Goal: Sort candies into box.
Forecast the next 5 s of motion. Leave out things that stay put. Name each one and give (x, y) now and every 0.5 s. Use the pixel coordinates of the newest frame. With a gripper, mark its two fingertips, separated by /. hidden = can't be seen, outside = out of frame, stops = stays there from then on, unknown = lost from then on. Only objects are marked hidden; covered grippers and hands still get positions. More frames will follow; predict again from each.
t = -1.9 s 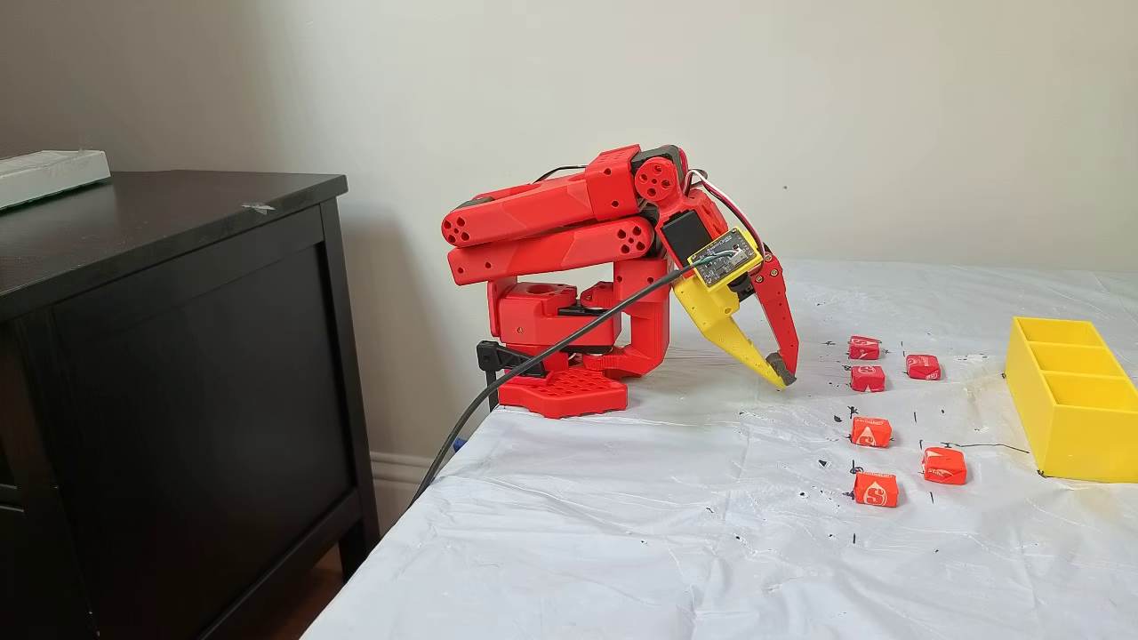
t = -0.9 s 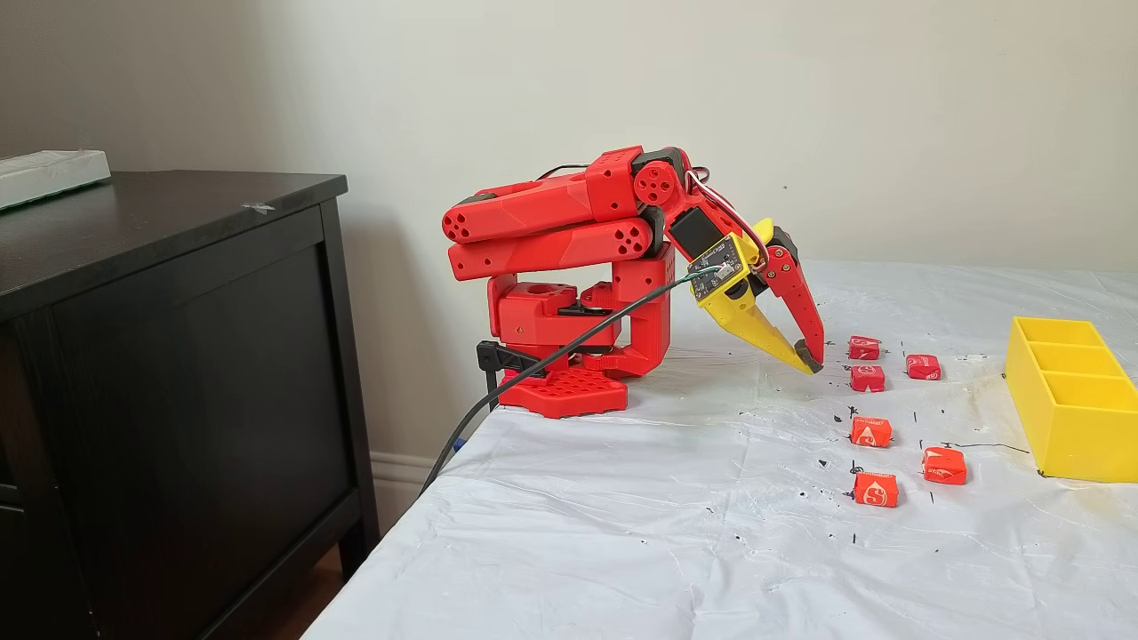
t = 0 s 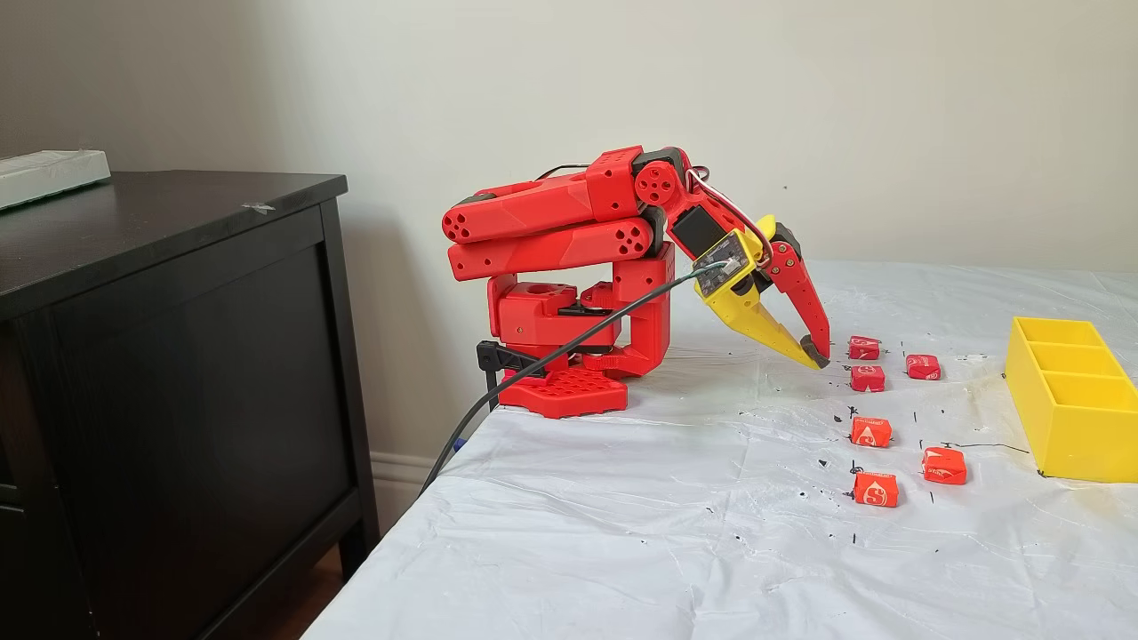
red wrapped candy: (864, 348) (864, 348) (864, 348) (864, 348) (864, 348) (864, 348) (864, 348) (864, 348) (860, 348) (855, 348) (871, 281)
yellow and red gripper: (818, 368)/(827, 363) (817, 346)/(825, 340) (811, 262)/(820, 256) (811, 201)/(820, 196) (827, 284)/(848, 284) (837, 304)/(903, 302) (831, 327)/(905, 324) (825, 349)/(907, 346) (829, 355)/(892, 352) (836, 356)/(873, 354) (850, 290)/(889, 286)

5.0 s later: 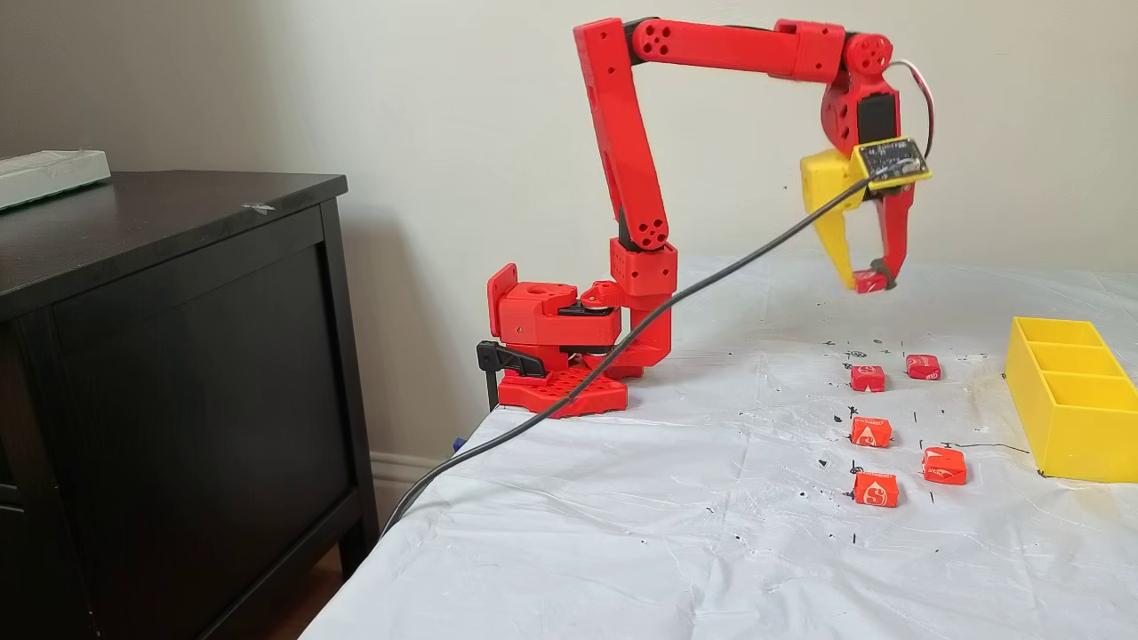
red wrapped candy: (871, 281) (1005, 263) hidden hidden hidden hidden hidden hidden hidden hidden hidden
yellow and red gripper: (850, 290)/(889, 286) (987, 277)/(1030, 263) (1003, 289)/(1065, 262) (1020, 300)/(1100, 261) (1037, 311)/(1134, 260) (997, 300)/(1039, 280) (951, 312)/(979, 311) (913, 342)/(966, 342) (899, 358)/(969, 356) (887, 373)/(973, 370) (889, 375)/(930, 373)

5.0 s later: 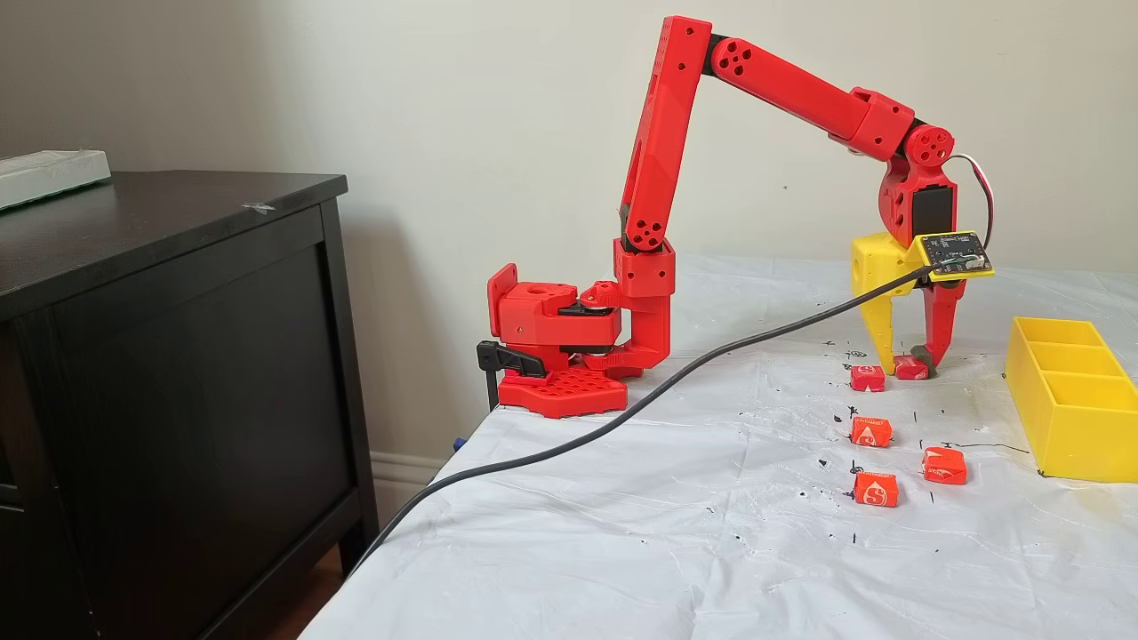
red wrapped candy: (910, 368) (932, 297) (1009, 305) (1068, 316) hidden hidden hidden hidden hidden hidden hidden
yellow and red gripper: (889, 375)/(930, 373) (912, 308)/(955, 302) (989, 314)/(1035, 306) (1048, 326)/(1097, 315) (1039, 338)/(1119, 299) (1001, 327)/(1030, 322) (862, 320)/(875, 320) (839, 347)/(921, 338) (835, 367)/(918, 359) (835, 382)/(915, 377) (844, 387)/(891, 385)

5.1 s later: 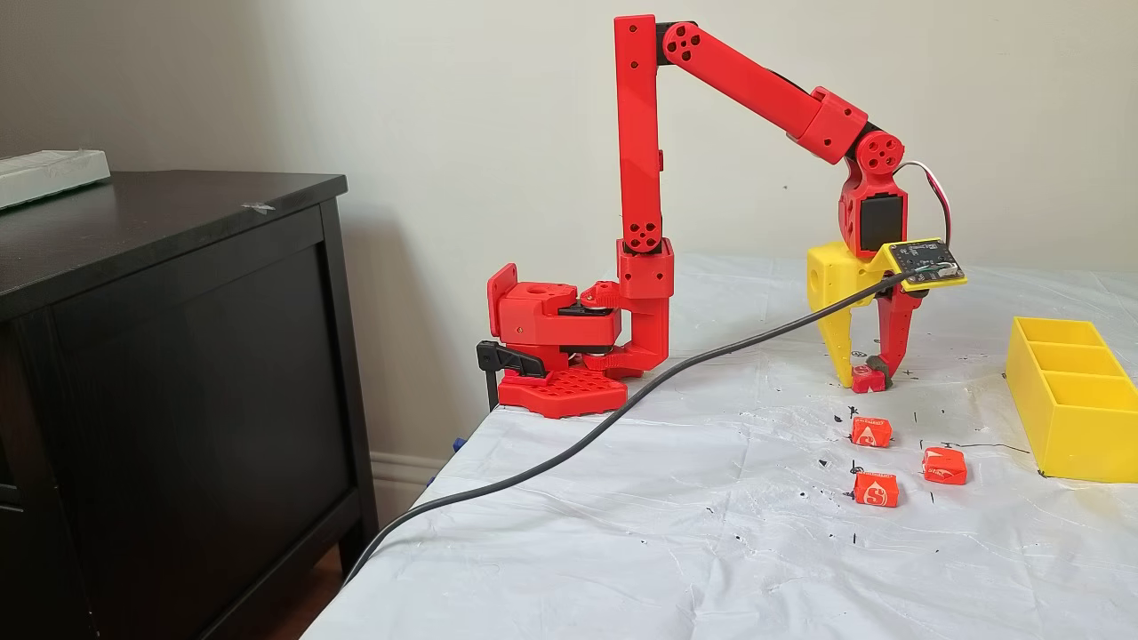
red wrapped candy: (868, 379) (957, 300) (1022, 323) (1086, 345) hidden hidden hidden hidden hidden hidden hidden
yellow and red gripper: (846, 388)/(885, 386) (934, 311)/(982, 302) (1000, 335)/(1049, 324) (1067, 359)/(1117, 345) (1070, 361)/(1134, 323) (1041, 348)/(1095, 335) (947, 337)/(972, 334) (880, 382)/(929, 382) (843, 402)/(936, 398) (824, 426)/(936, 427) (830, 442)/(941, 444)

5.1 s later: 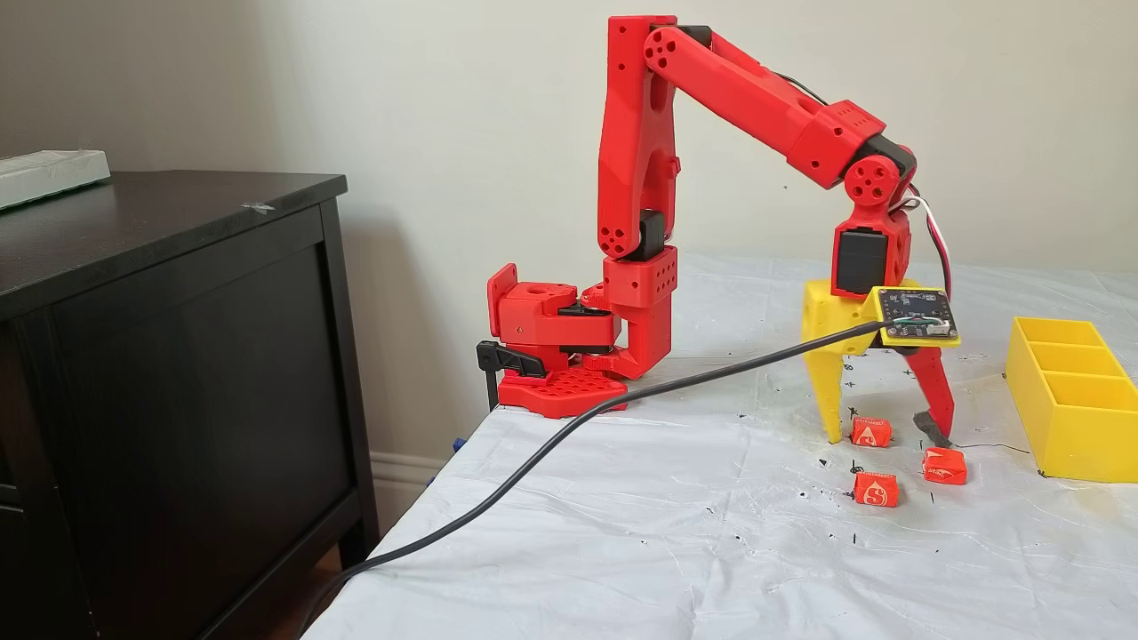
orange wrapped candy: (871, 432) (871, 432) (871, 432) (871, 432) (871, 432) (871, 431) (886, 396) (945, 320) (1033, 258) (1047, 297) hidden
yellow and red gripper: (834, 443)/(944, 444) (846, 444)/(926, 446) (839, 443)/(932, 444) (835, 442)/(926, 444) (834, 441)/(922, 445) (842, 443)/(911, 445) (865, 409)/(909, 408) (929, 334)/(973, 325) (1021, 277)/(1062, 254) (1035, 315)/(1076, 293) (1031, 315)/(1073, 294)

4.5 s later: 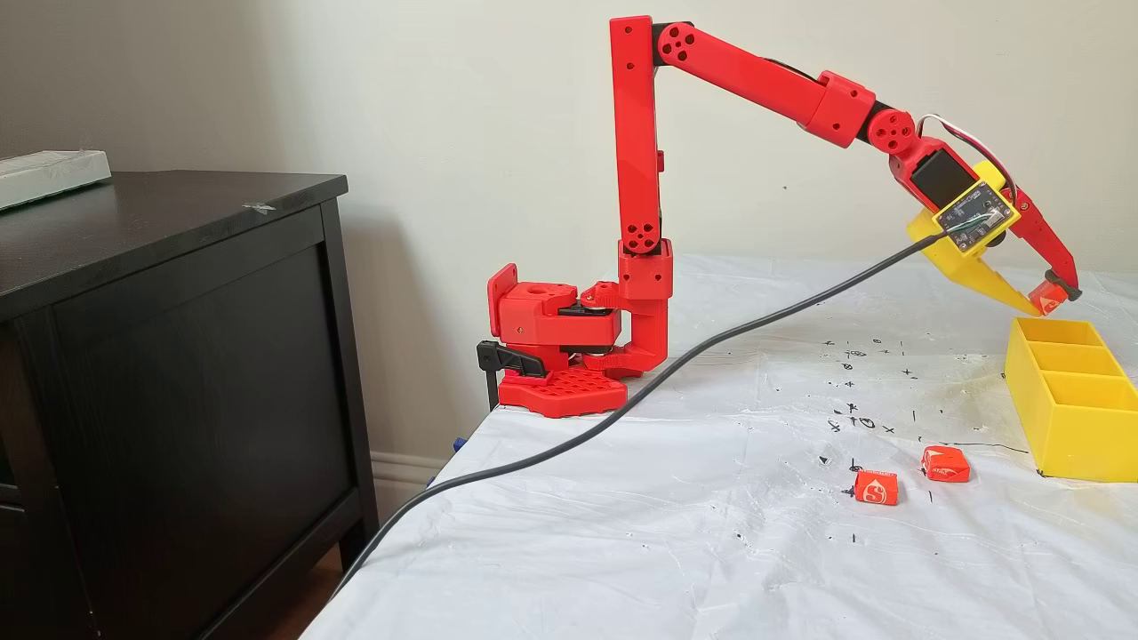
yellow and red gripper: (1035, 315)/(1076, 293) (1031, 315)/(1073, 294) (1027, 315)/(1071, 295) (1022, 315)/(1069, 295) (973, 341)/(1006, 328) (925, 367)/(944, 362) (899, 400)/(924, 400) (896, 429)/(945, 431) (904, 445)/(987, 445) (912, 460)/(1030, 459) (910, 469)/(1022, 473)

